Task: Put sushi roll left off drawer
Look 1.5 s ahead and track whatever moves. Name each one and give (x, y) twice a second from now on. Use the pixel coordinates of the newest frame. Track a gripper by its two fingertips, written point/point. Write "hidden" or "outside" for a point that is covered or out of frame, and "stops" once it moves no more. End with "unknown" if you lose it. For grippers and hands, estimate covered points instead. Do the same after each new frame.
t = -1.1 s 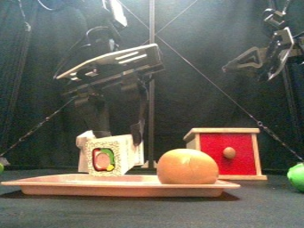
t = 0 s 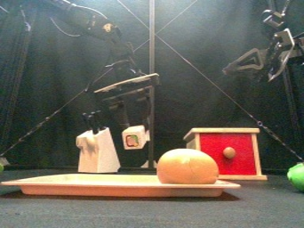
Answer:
toy sushi roll: (136, 138) (144, 156) (143, 160) (142, 169)
left gripper: (127, 133)/(147, 130) (137, 150)/(154, 150) (135, 154)/(152, 154) (135, 155)/(153, 154)

